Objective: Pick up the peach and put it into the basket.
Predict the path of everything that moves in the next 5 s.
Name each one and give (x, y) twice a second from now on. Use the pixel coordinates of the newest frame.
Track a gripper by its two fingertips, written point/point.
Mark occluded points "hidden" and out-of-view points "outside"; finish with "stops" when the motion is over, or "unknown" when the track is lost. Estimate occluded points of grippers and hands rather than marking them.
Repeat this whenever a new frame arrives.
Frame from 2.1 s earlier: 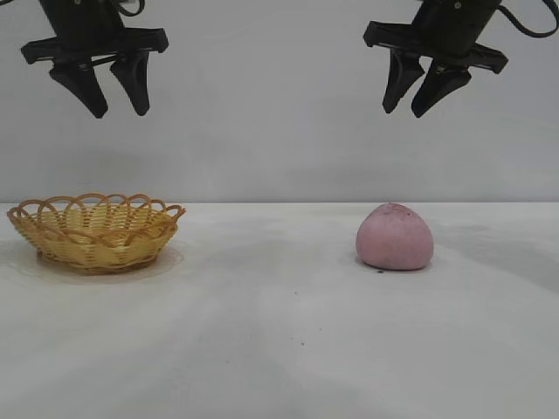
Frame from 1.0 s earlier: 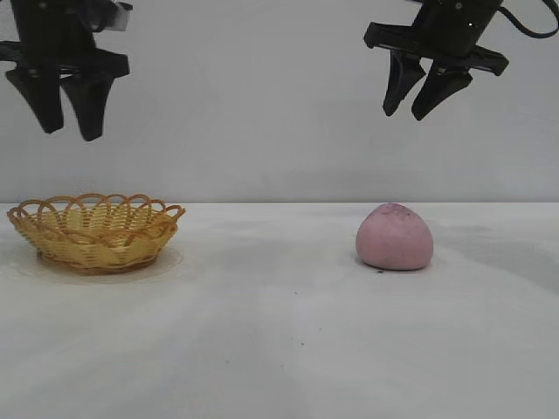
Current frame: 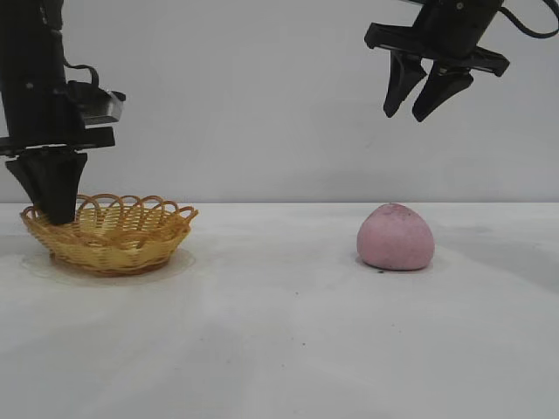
yellow wicker basket: (108, 234) (187, 230) (224, 233) (223, 238) stops
pink peach: (394, 238) (394, 238) (394, 238) (394, 238) (394, 238) (394, 238) (394, 238) (394, 238) (394, 238) (394, 238) (374, 235)
left gripper: (54, 221)/(63, 223) (101, 226)/(115, 215) (129, 239)/(146, 224) (106, 218)/(141, 199) (81, 163)/(134, 148) outside outside outside outside outside outside
right gripper: (389, 116)/(418, 120) (388, 118)/(418, 123) (388, 119)/(419, 124) (389, 120)/(419, 125) (389, 121)/(419, 125) (389, 122)/(419, 127) (389, 123)/(419, 128) (383, 123)/(413, 128) (384, 156)/(414, 162) (386, 191)/(415, 197) (368, 210)/(395, 215)

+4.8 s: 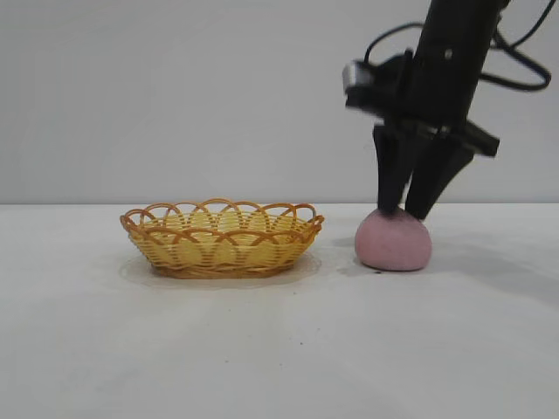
pink peach: (394, 238) (344, 230) (293, 222) (243, 213) (238, 227) stops
right gripper: (387, 212)/(416, 217) (338, 208)/(364, 210) (290, 203)/(312, 204) (241, 199)/(260, 197) (273, 115)/(311, 120) (442, 123)/(481, 124) outside outside outside outside outside

